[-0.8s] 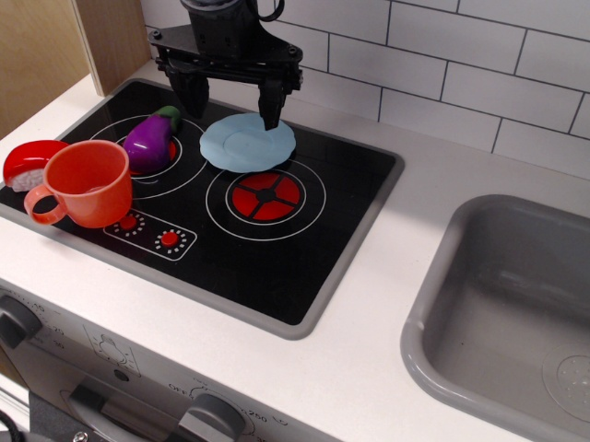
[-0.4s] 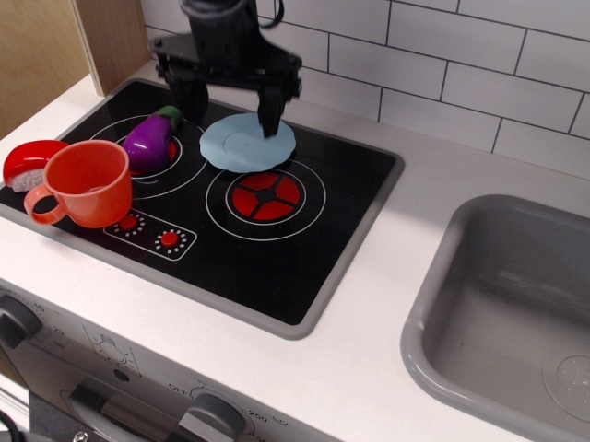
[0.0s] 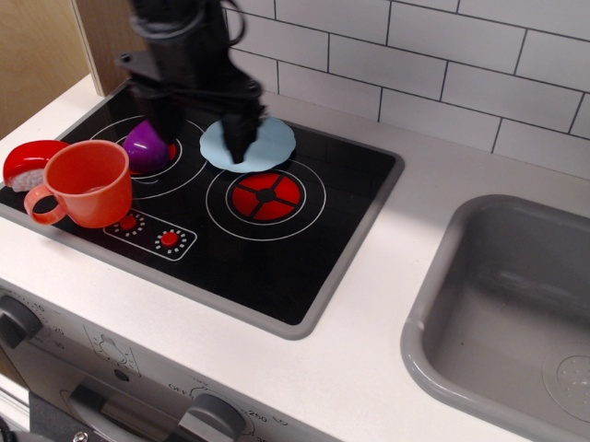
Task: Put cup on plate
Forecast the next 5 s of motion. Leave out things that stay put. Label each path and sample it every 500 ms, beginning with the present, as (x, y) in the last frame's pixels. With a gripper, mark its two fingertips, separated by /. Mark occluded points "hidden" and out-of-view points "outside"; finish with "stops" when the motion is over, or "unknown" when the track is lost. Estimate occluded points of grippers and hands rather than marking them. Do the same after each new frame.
orange-red cup: (85, 184) (85, 184) (85, 184) (85, 184) (85, 184) (92, 183) (125, 175) (188, 145) (250, 104) (244, 110) (243, 118)
black robot gripper: (169, 141)/(238, 162) (89, 140)/(147, 166) (21, 146)/(69, 176) (2, 173)/(43, 204) (19, 207)/(50, 230) (42, 227)/(64, 243) (82, 227)/(97, 235) (148, 195)/(165, 200) (217, 155)/(239, 159) (210, 160)/(232, 165) (198, 162)/(242, 172)

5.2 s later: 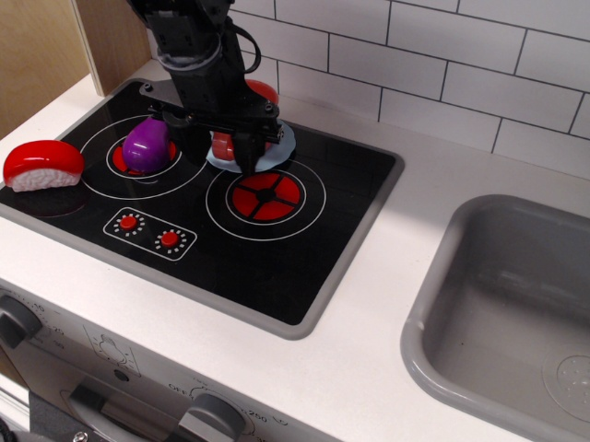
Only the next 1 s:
black robot gripper: (193, 162)/(248, 174) (177, 146)/(250, 161) (203, 147)/(281, 162)

